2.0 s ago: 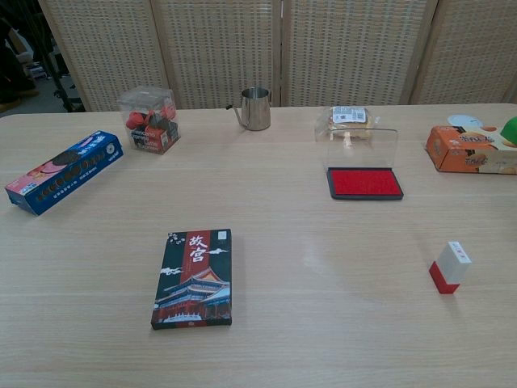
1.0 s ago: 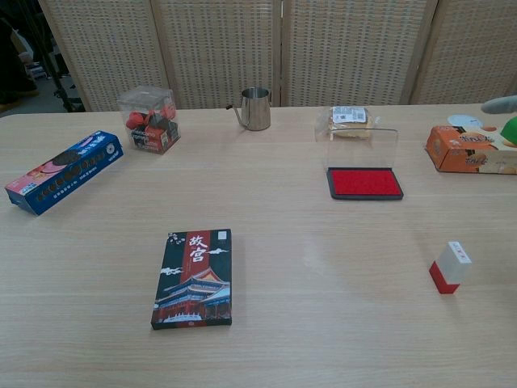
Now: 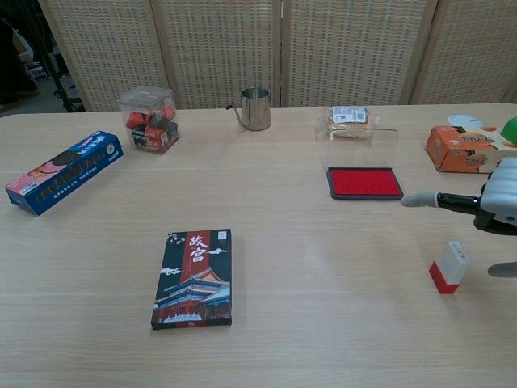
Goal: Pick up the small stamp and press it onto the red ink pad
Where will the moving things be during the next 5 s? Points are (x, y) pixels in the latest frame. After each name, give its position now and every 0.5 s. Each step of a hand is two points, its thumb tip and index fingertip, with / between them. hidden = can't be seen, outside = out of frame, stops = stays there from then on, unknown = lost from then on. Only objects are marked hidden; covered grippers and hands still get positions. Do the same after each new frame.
small white and red stamp: (450, 268) (450, 268) (447, 268) (438, 268) (435, 267) (434, 264) (434, 264) (435, 264) (435, 264) (435, 264) (437, 259)
five-fingered robot hand: (490, 271)/(403, 201) (477, 269)/(392, 199) (463, 265)/(381, 194) (448, 268)/(369, 193) (435, 269)/(359, 192) (438, 266)/(363, 188) (455, 274)/(390, 213) (456, 267)/(412, 232) (453, 261)/(422, 242) (451, 263)/(430, 249) (449, 256)/(434, 247)

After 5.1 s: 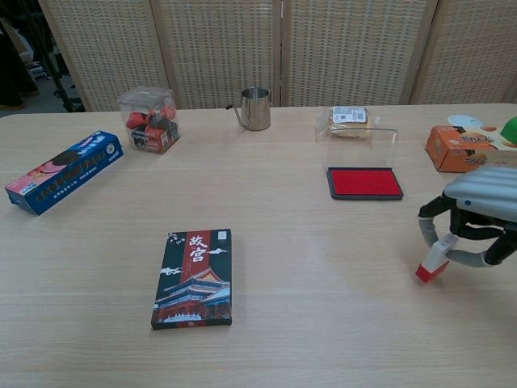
small white and red stamp: (437, 258) (452, 192) (436, 169) (401, 164) (380, 162) (367, 165) (362, 171) (363, 172) (362, 172) (364, 172) (370, 159)
five-fingered robot hand: (448, 255)/(435, 247) (463, 188)/(452, 174) (443, 166)/(437, 152) (405, 161)/(401, 148) (384, 159)/(380, 147) (371, 162)/(367, 150) (366, 168)/(363, 156) (366, 171)/(363, 158) (365, 172)/(362, 159) (367, 173)/(364, 158) (374, 158)/(372, 142)

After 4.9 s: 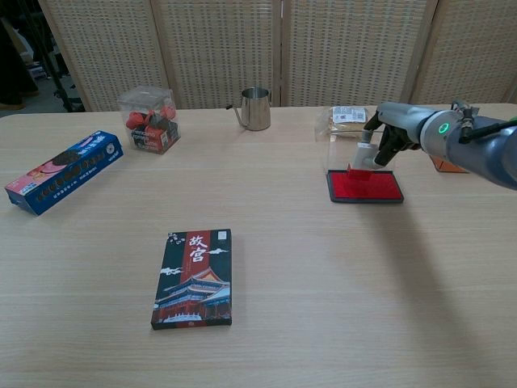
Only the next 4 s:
small white and red stamp: (363, 162) (400, 154) (436, 183) (444, 204) stops
five-fingered robot hand: (366, 162)/(364, 145) (406, 153)/(403, 137) (441, 182)/(438, 165) (448, 204)/(444, 188) (448, 210)/(445, 192) (450, 207)/(445, 190) (452, 210)/(440, 184) (483, 194)/(462, 134) (515, 162)/(502, 92)

